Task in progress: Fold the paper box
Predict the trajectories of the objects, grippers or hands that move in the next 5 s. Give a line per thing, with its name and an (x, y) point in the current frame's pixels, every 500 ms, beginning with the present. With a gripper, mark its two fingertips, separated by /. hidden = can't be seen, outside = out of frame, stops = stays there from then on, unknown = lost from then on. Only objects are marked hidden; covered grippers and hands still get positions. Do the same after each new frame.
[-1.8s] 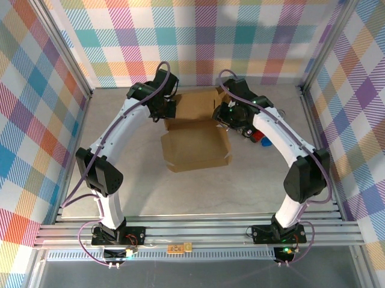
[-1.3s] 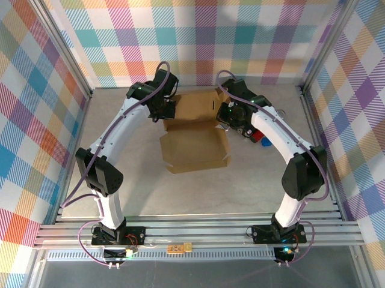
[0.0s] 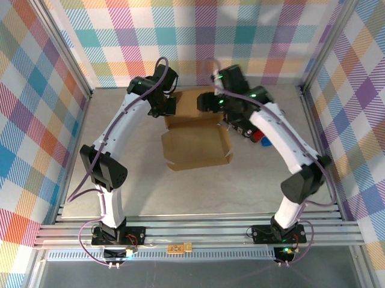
brown cardboard box: (197, 129) (209, 126) (210, 129) (211, 130) (211, 130) (211, 131) (211, 130) (212, 128) (213, 128) (205, 130) (205, 127)
robot's left gripper: (166, 112)/(166, 112) (176, 114)/(177, 114) (179, 118)/(180, 118) (179, 119)/(180, 119) (178, 120)/(179, 120) (178, 121)/(178, 121) (178, 120)/(179, 120) (178, 118)/(179, 118) (178, 118)/(179, 118) (176, 121)/(177, 121) (172, 121)/(179, 121)
robot's right gripper: (200, 104)/(213, 104) (249, 88)/(252, 94) (243, 97)/(244, 101) (235, 102)/(236, 104) (232, 104)/(235, 106) (225, 106)/(230, 106) (227, 105)/(228, 105) (228, 101)/(229, 101) (230, 102)/(231, 102) (228, 106)/(229, 106) (228, 109)/(229, 108)

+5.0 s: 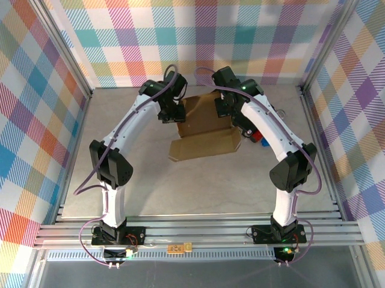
robot's right gripper: (228, 108)/(229, 108) (227, 110)/(228, 109) (228, 109)/(229, 109) (223, 117)/(229, 115) (222, 106)/(229, 104) (225, 111)/(226, 111) (227, 109)/(228, 109) (226, 105)/(229, 105) (227, 106)/(228, 106) (227, 108)/(227, 108) (222, 108)/(228, 107)

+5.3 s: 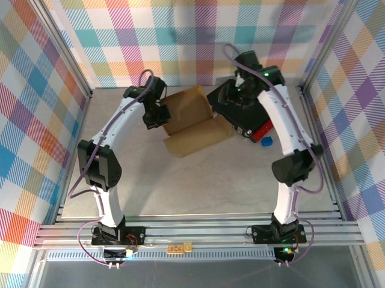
brown cardboard box: (195, 122) (177, 112) (180, 113) (182, 115) (190, 117) (202, 121) (192, 128) (184, 126) (182, 127) stops
robot's left gripper: (163, 124)/(163, 124) (152, 128)/(152, 128) (152, 129)/(152, 128) (152, 128)/(153, 127) (158, 138)/(168, 122) (158, 122)/(164, 110) (171, 101)/(172, 88) (167, 100)/(168, 88) (169, 107)/(170, 94) (166, 112)/(166, 100) (174, 108)/(173, 99)
robot's right gripper: (223, 101)/(239, 104) (210, 110)/(221, 120) (202, 116)/(206, 118) (207, 119)/(208, 119) (216, 113)/(216, 113) (217, 114)/(218, 113) (210, 116)/(210, 116) (206, 111)/(207, 110) (204, 111)/(205, 111) stops

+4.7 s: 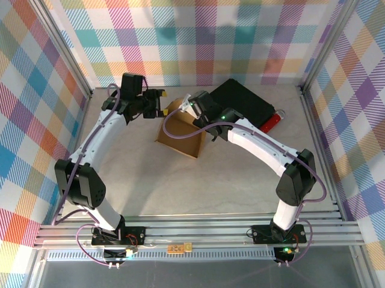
brown cardboard box: (183, 128) (181, 131) (178, 133) (176, 132) (177, 130) (189, 127) (197, 127) (195, 129) stops
robot's left gripper: (167, 110)/(166, 97) (175, 109)/(175, 106) (171, 115)/(169, 109) (168, 110)/(166, 104) (168, 104)/(168, 104) (173, 108)/(173, 108) (175, 111)/(175, 111) stops
robot's right gripper: (204, 110)/(204, 110) (202, 113)/(202, 112) (198, 116)/(199, 115) (199, 115)/(199, 115) (196, 116)/(197, 115) (210, 102)/(227, 99) (231, 106)/(241, 114) (222, 108)/(230, 117) (218, 115)/(226, 125) (215, 119)/(220, 129) (215, 119)/(217, 125)

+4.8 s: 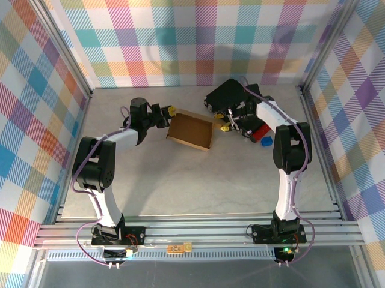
brown cardboard box: (192, 129) (196, 129) (200, 129) (203, 128) (202, 120) (202, 114) (200, 122) (197, 131) (191, 143) (191, 149) (193, 151)
robot's left gripper: (176, 110)/(176, 110) (176, 109)/(176, 109) (173, 122)/(171, 107) (160, 118)/(162, 104) (170, 112)/(172, 100) (175, 111)/(178, 100) (181, 111)/(182, 103) (172, 124)/(174, 120) (167, 136)/(169, 133) (164, 143)/(168, 138) (166, 155)/(173, 148)
robot's right gripper: (215, 119)/(219, 127) (215, 120)/(216, 123) (218, 116)/(218, 117) (220, 112)/(220, 113) (224, 102)/(224, 102) (223, 100)/(223, 101) (223, 101)/(223, 101) (214, 114)/(214, 115) (209, 127)/(209, 127) (208, 136)/(208, 136) (208, 138)/(209, 139)

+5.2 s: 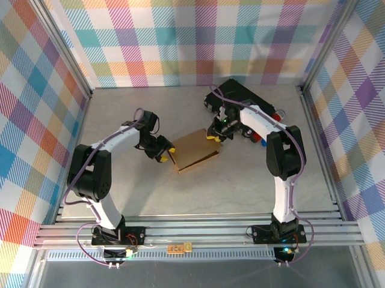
brown cardboard box: (194, 151) (192, 153) (191, 152) (189, 151) (187, 150) (186, 149) (187, 138) (188, 127) (189, 123) (186, 128) (181, 137)
robot's left gripper: (167, 158)/(172, 152) (167, 157)/(169, 155) (165, 156)/(167, 154) (163, 154)/(163, 154) (162, 154)/(162, 154) (161, 155)/(161, 155) (145, 139)/(153, 127) (163, 132)/(164, 116) (175, 131)/(174, 119) (178, 127)/(176, 119) (171, 139)/(169, 130)
robot's right gripper: (208, 138)/(211, 140) (216, 139)/(224, 143) (213, 143)/(222, 147) (205, 142)/(215, 148) (199, 140)/(207, 148) (193, 142)/(196, 147) (199, 125)/(202, 131) (201, 117)/(203, 125) (201, 117)/(203, 125) (203, 116)/(205, 125) (206, 111)/(213, 128)

